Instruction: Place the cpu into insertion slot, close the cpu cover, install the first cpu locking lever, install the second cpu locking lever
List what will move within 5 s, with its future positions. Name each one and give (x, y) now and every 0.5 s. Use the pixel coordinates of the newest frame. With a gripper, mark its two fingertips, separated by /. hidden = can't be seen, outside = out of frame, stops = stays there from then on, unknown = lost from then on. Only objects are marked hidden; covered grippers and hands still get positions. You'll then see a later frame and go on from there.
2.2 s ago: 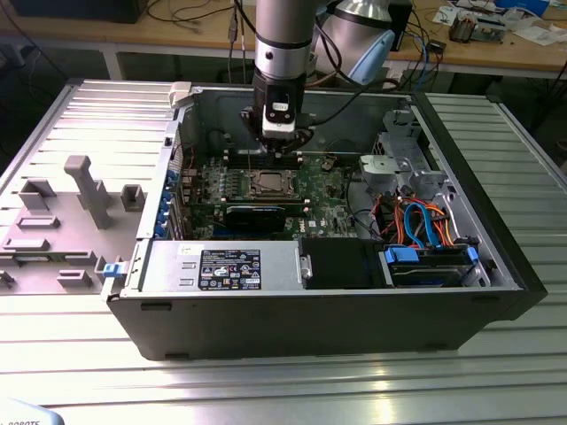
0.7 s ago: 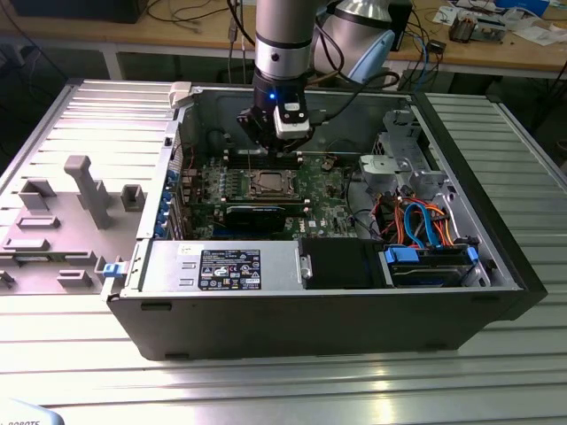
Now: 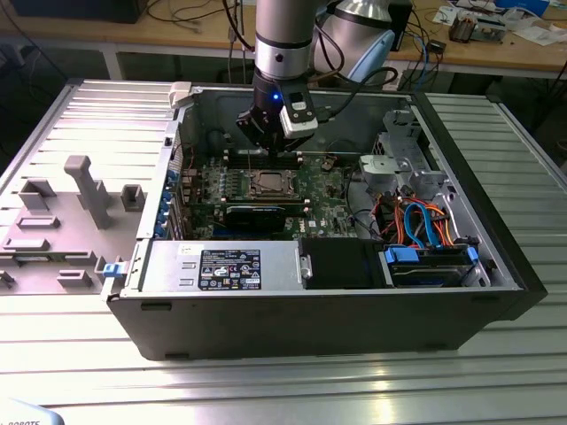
gripper: (273, 165)/(272, 165) (273, 165)/(272, 165) (273, 165)/(272, 165) (273, 165)/(272, 165) (274, 165)/(273, 165) (273, 165)/(273, 165) (273, 165)/(273, 165) (273, 165)/(273, 165) (272, 165)/(272, 165) (268, 165)/(267, 165) (260, 165)/(260, 165)

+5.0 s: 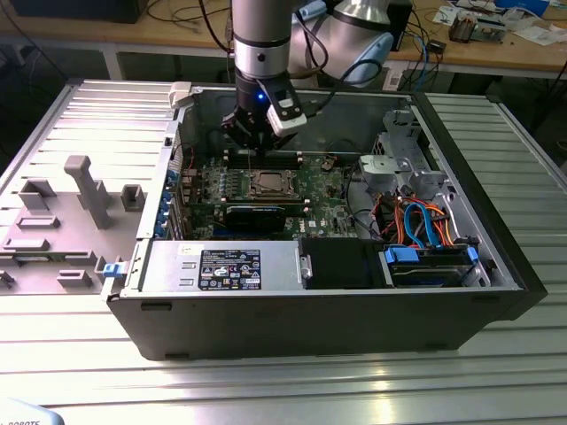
gripper: (260, 165)/(260, 165) (252, 165)/(252, 165) (246, 165)/(245, 165) (245, 165)/(244, 165) (244, 164)/(244, 164) (243, 161)/(243, 161) (242, 158)/(241, 158) (242, 156)/(241, 156) (242, 154)/(241, 154) stops

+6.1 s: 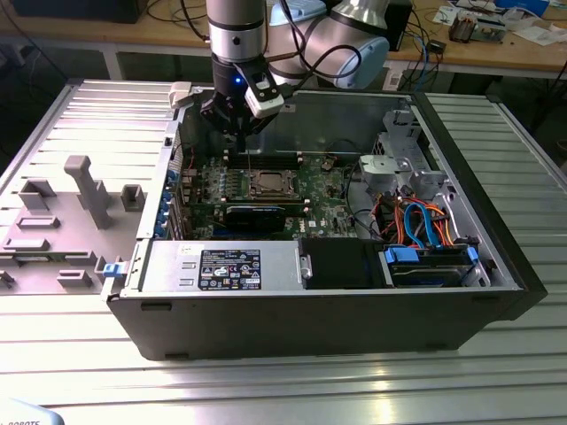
metal cpu locking lever: (249, 159) (250, 159) (250, 159) (251, 159) (253, 159) (257, 160) (262, 161) (267, 161) stops

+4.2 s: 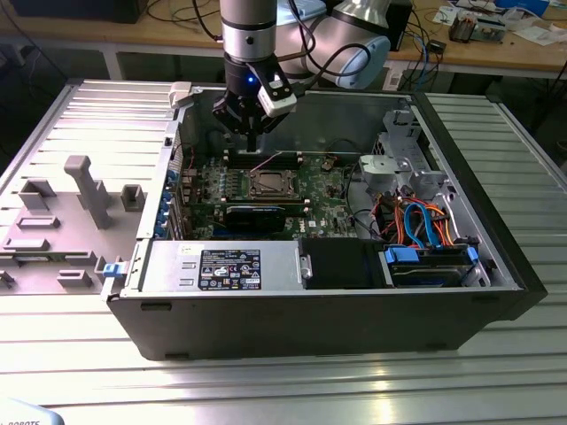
gripper: (252, 150)/(252, 150) (252, 150)/(252, 150) (252, 150)/(252, 150) (253, 151)/(253, 151) (259, 153)/(259, 153) (261, 155)/(261, 155) (263, 158)/(263, 158) (267, 158)/(266, 158) (270, 159)/(270, 159) stops

